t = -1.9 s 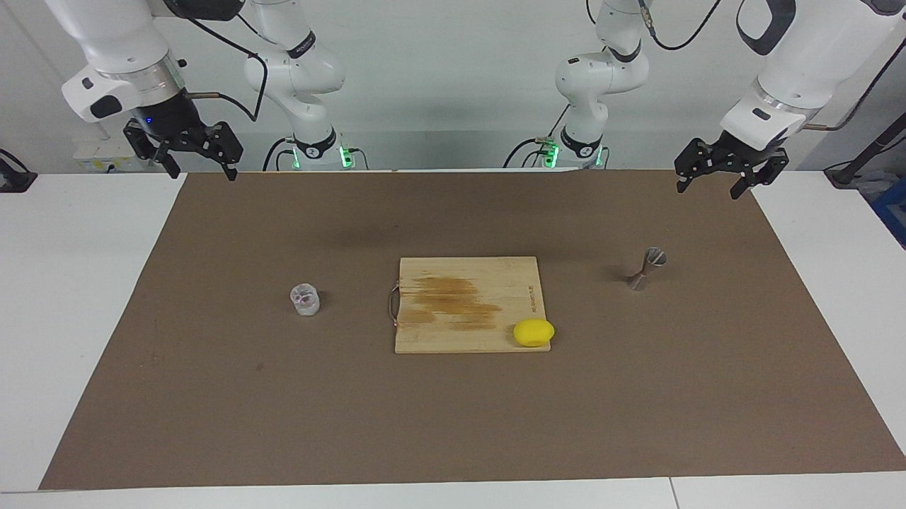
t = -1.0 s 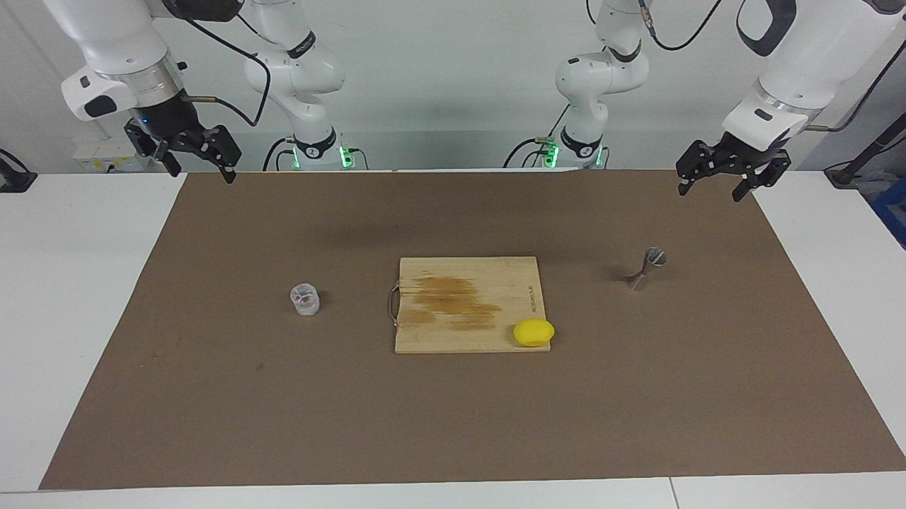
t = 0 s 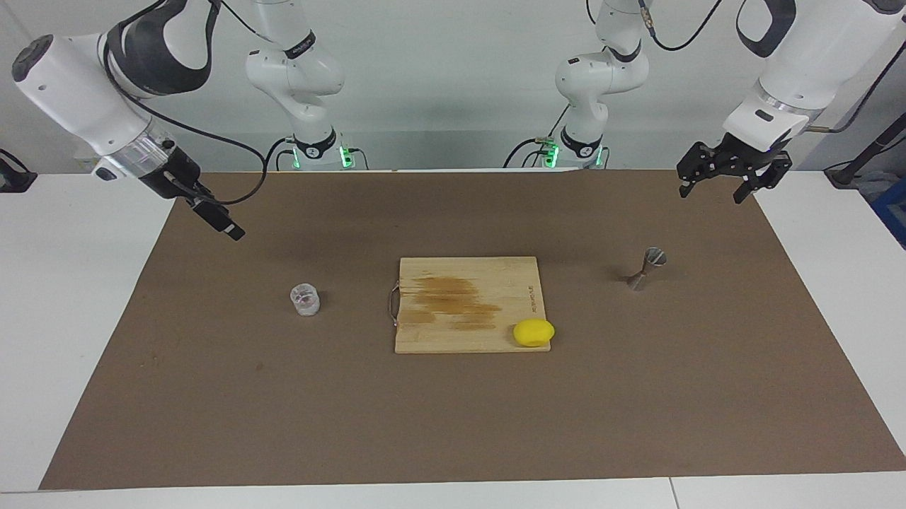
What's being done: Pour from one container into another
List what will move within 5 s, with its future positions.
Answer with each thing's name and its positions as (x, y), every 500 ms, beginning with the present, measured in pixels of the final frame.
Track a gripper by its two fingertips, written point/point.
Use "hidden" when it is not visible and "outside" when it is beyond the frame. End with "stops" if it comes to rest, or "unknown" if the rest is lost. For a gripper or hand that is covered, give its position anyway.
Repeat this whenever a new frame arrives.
robot's left gripper: (686, 193)/(736, 198) (678, 192)/(725, 202) (716, 194)/(756, 222) (710, 218)/(739, 255) (686, 215)/(701, 254) (680, 223)/(695, 261) (668, 236)/(683, 272) (651, 234)/(664, 268) (645, 234)/(657, 267) stops
robot's right gripper: (227, 217)/(237, 239) (257, 237)/(255, 267) (270, 255)/(260, 290) (297, 271)/(292, 307) (299, 276)/(295, 311) (304, 282)/(300, 318) (309, 283)/(306, 318) (310, 284)/(307, 318) (314, 292)/(312, 311) (312, 295)/(309, 315) (304, 290)/(300, 310)

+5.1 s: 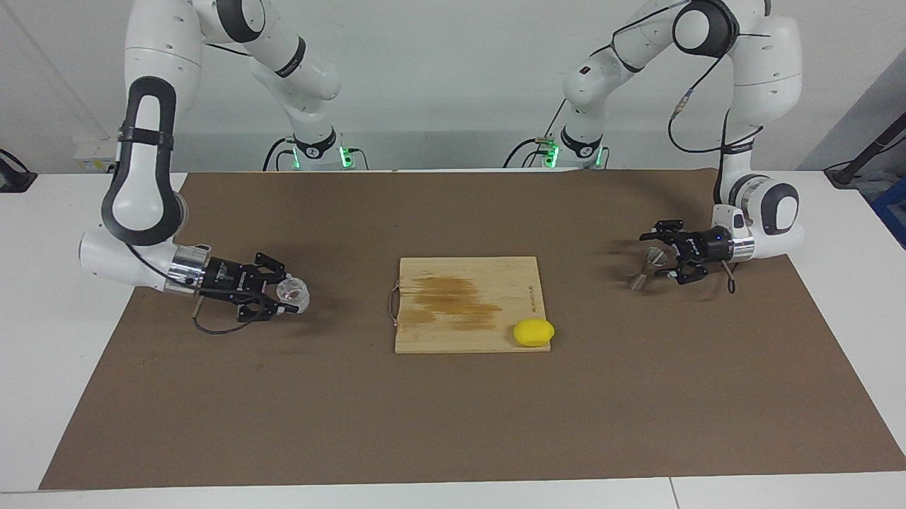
small clear glass: (293, 294) (294, 294) (291, 285) (288, 278) stops
metal jigger: (647, 269) (647, 269) (647, 269) (647, 269) (647, 269) (643, 271) (633, 269) (610, 266) (571, 268) (533, 270) (484, 270)
robot's left gripper: (643, 240)/(657, 273) (642, 242)/(655, 271) (643, 246)/(655, 271) (639, 249)/(650, 271) (642, 256)/(647, 267) (636, 257)/(640, 266) (625, 254)/(628, 263) (603, 249)/(606, 258) (557, 250)/(560, 260) (515, 256)/(518, 265) (460, 256)/(463, 266)
robot's right gripper: (304, 288)/(299, 309) (306, 287)/(302, 308) (304, 280)/(299, 301) (301, 272)/(294, 294) stops

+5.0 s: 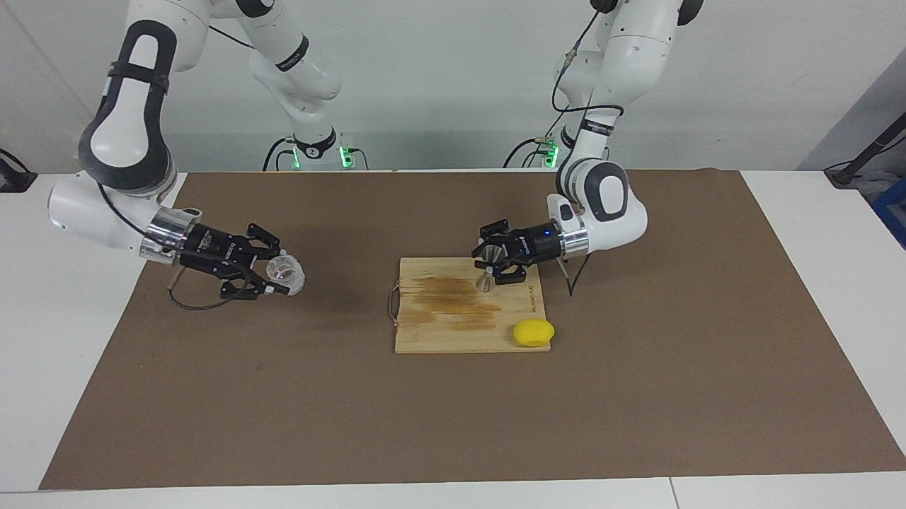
small clear glass: (285, 274) (285, 273) (303, 276) (315, 281) stops
metal jigger: (487, 270) (451, 267) (447, 274) (446, 277) stops
robot's left gripper: (464, 256)/(467, 266) (432, 254)/(436, 264) (425, 263)/(429, 272) (424, 270)/(429, 279) (425, 273)/(430, 283) (423, 272)/(429, 284) (420, 270)/(429, 287) (420, 264)/(435, 291) (421, 261)/(439, 294) stops
robot's right gripper: (298, 267)/(290, 290) (299, 266)/(291, 290) (319, 265)/(313, 288) (329, 275)/(322, 297) stops

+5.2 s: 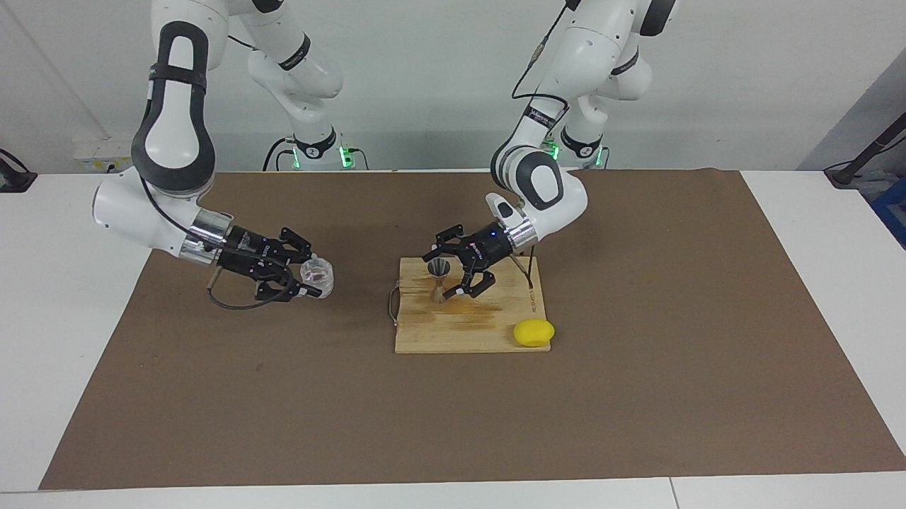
small clear glass: (317, 277) (330, 274) (348, 271) (385, 269) (397, 262) (414, 251) (415, 254) stops
robot's left gripper: (425, 262)/(445, 296) (428, 255)/(450, 289) (472, 245)/(497, 275) (547, 250)/(574, 276) (630, 236)/(654, 262) (704, 221)/(727, 246) (763, 221)/(787, 247) (808, 196)/(846, 226) (790, 194)/(840, 222) (765, 201)/(819, 221) (737, 205)/(787, 212)
robot's right gripper: (329, 271)/(322, 293) (330, 270)/(324, 292) (362, 265)/(359, 286) (392, 265)/(392, 285) (406, 255)/(406, 274) (416, 251)/(417, 270) stops

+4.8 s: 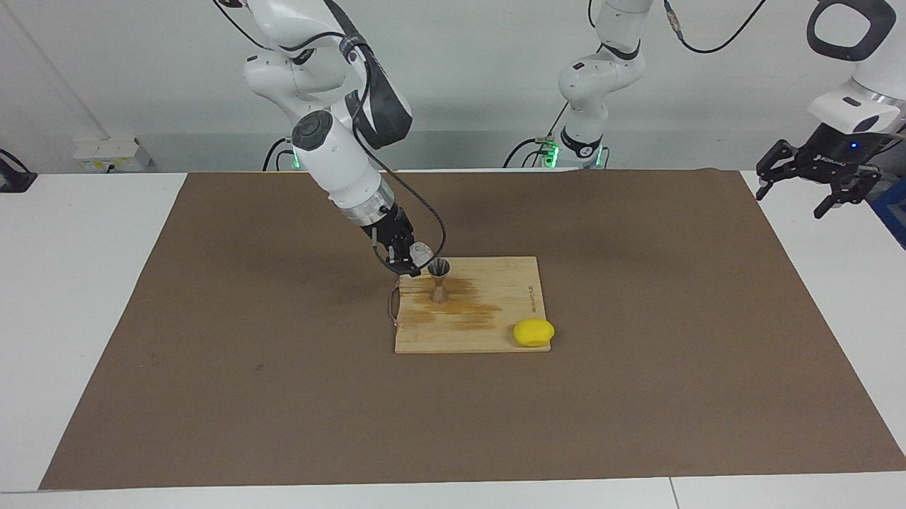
robot's left gripper: (763, 197)/(816, 213) (710, 210)/(757, 214) (689, 207)/(736, 211) (668, 204)/(717, 209) (673, 201)/(722, 205) (665, 198)/(714, 202) (674, 198)/(722, 201) stops

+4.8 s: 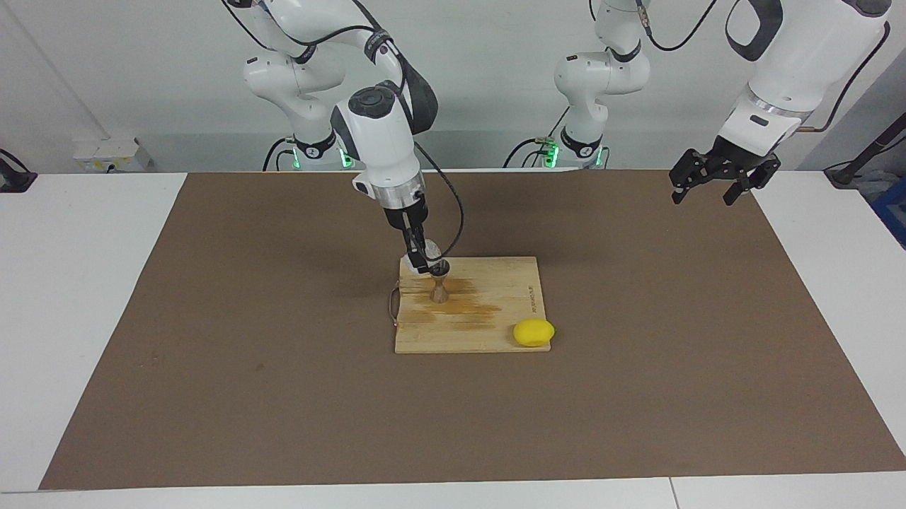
small clear glass: (425, 255) (422, 255) (420, 255) (418, 255) (369, 263) (337, 264) (316, 282) (299, 298) (297, 300) (303, 300) (306, 300)
robot's right gripper: (422, 255)/(424, 271) (420, 257)/(422, 274) (424, 256)/(424, 273) (419, 255)/(416, 274) (377, 259)/(371, 279) (331, 261)/(323, 282) (321, 282)/(312, 304) (310, 293)/(303, 313) (311, 293)/(304, 313) (316, 295)/(309, 314) (318, 296)/(313, 314)

